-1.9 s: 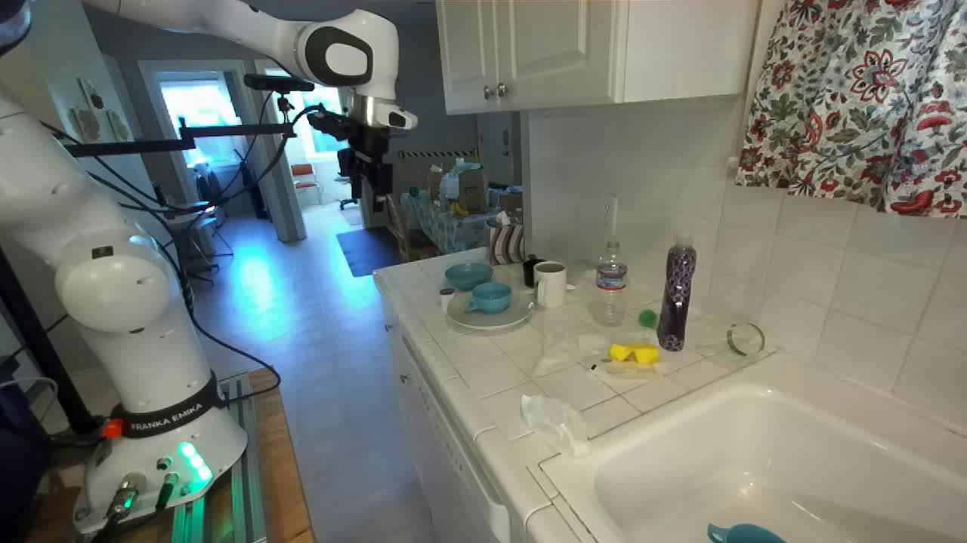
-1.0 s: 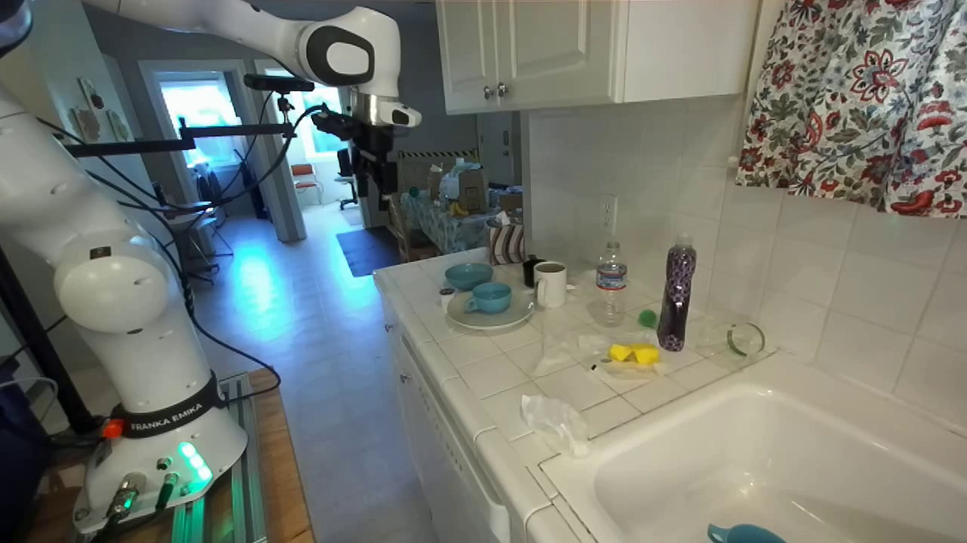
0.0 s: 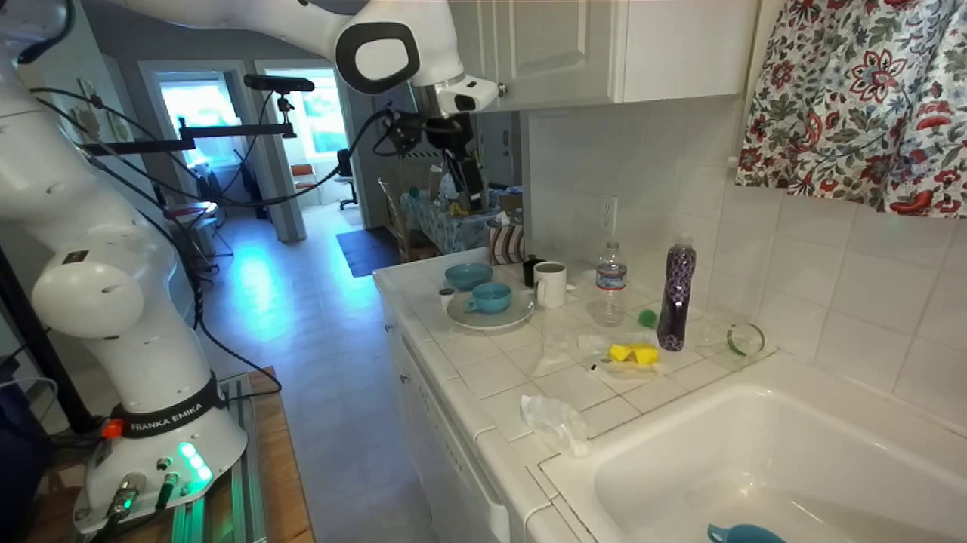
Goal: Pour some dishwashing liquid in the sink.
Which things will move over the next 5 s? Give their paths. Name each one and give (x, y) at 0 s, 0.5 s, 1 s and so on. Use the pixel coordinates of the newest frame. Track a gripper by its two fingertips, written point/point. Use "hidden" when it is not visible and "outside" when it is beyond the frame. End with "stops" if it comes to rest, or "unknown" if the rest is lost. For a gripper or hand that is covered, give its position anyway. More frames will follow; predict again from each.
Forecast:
gripper: (477, 209)/(463, 192) (505, 243)/(485, 225) (515, 248)/(491, 229) (530, 256)/(504, 237) (603, 287)/(557, 265) (627, 298)/(573, 273) (630, 302)/(576, 276) (680, 297)/(619, 280) (676, 306)/(617, 291) (676, 306)/(617, 292) (686, 294)/(630, 283)

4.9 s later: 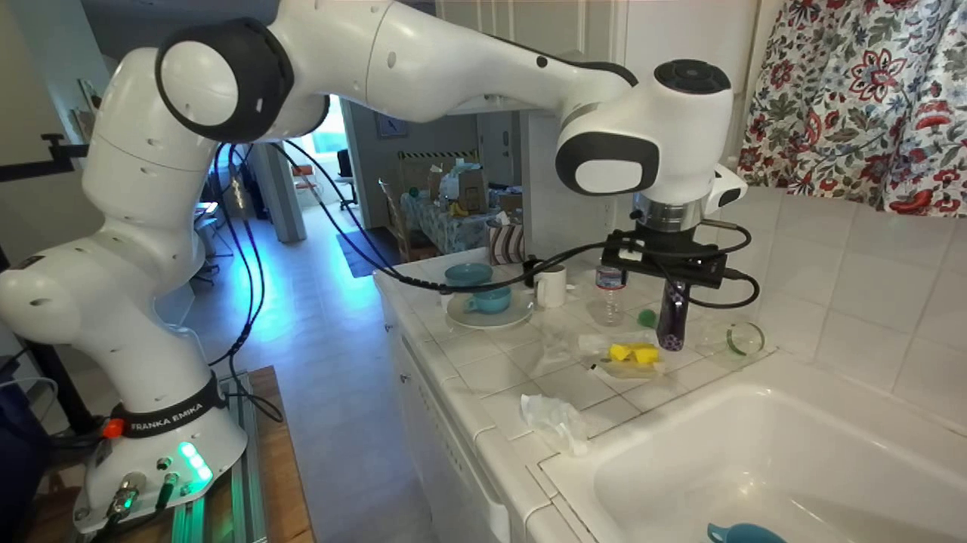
purple dish soap bottle: (677, 294) (677, 294) (677, 294) (677, 294) (677, 294) (676, 294) (676, 293) (694, 283) (712, 276) (732, 282) (763, 299)
clear glass with green rim: (728, 336) (728, 336) (728, 336) (728, 336) (728, 336) (728, 336) (728, 336) (735, 339) (743, 343) stops
gripper: (684, 296)/(627, 284) (694, 290)/(640, 285) (703, 268)/(651, 269) (699, 271)/(649, 271) (698, 266)/(650, 265) (695, 266)/(653, 265) (688, 266)/(664, 265) (707, 252)/(684, 252) (733, 241)/(706, 241) (731, 242)/(703, 240) (784, 242)/(752, 243)

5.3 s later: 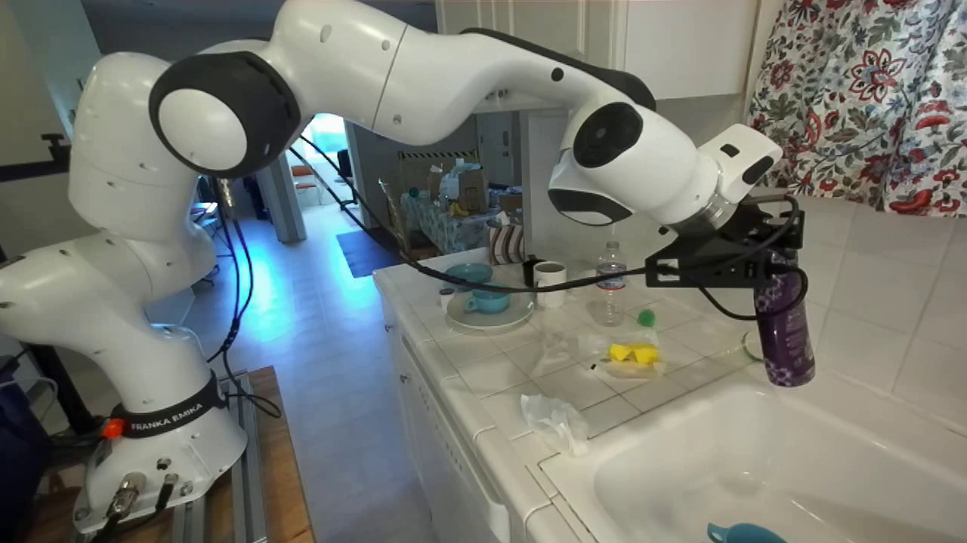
purple dish soap bottle: (780, 308) (794, 339) (806, 363) (857, 425) (861, 476) (866, 486) (883, 462) (891, 439) stops
gripper: (792, 255)/(759, 257) (802, 282)/(768, 284) (804, 294)/(770, 296) (870, 349)/(827, 354) (863, 424)/(820, 433) (847, 435)/(810, 453) (853, 406)/(824, 435) (842, 392)/(821, 424) (843, 393)/(825, 426) (847, 395)/(833, 430) (847, 400)/(833, 434)

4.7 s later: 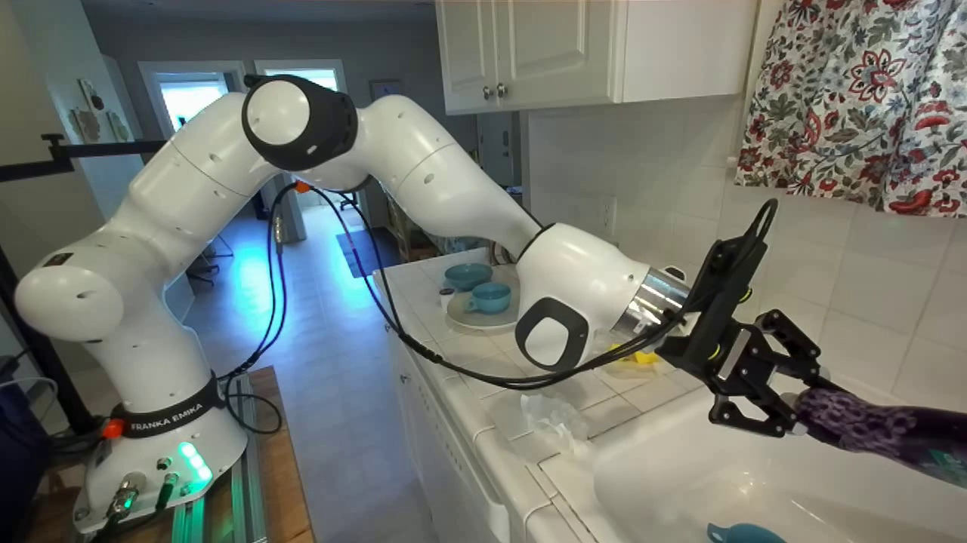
purple dish soap bottle: (901, 433) (894, 442) (890, 473) (880, 489) (857, 471) (835, 411) (805, 344) (730, 327) (712, 329) (697, 333) (705, 323)
gripper: (848, 398)/(834, 432) (841, 400)/(823, 432) (861, 420)/(826, 445) (883, 433)/(837, 445) (864, 419)/(819, 417) (858, 348)/(816, 341) (835, 294)/(795, 285) (762, 288)/(728, 277) (750, 289)/(718, 279) (725, 301)/(696, 292) (722, 284)/(694, 280)

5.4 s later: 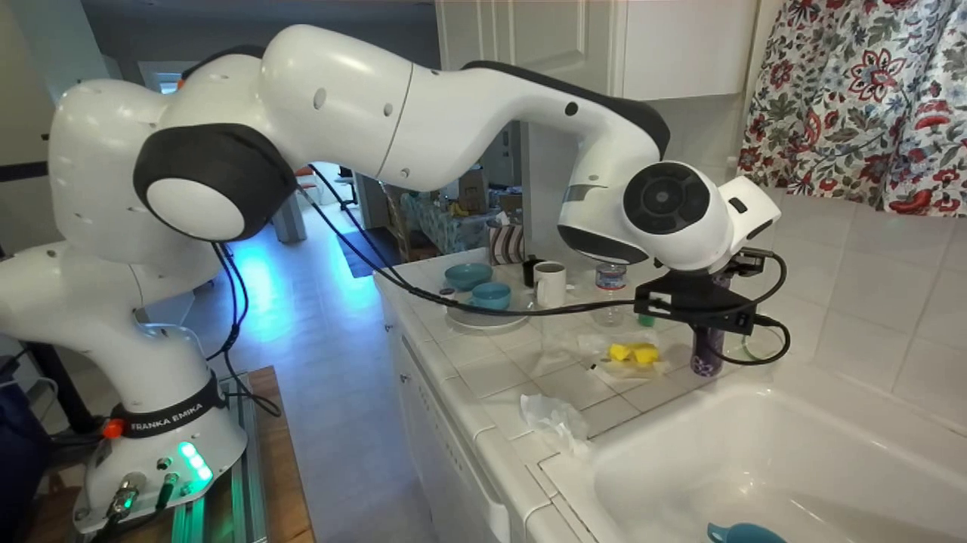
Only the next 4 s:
gripper: (729, 275)/(702, 272) (729, 278)/(702, 273) (726, 285)/(700, 280) (730, 291)/(704, 285) (742, 290)/(700, 281) (754, 279)/(695, 268) (757, 264)/(692, 255) (774, 276)/(694, 280) (751, 299)/(664, 311)

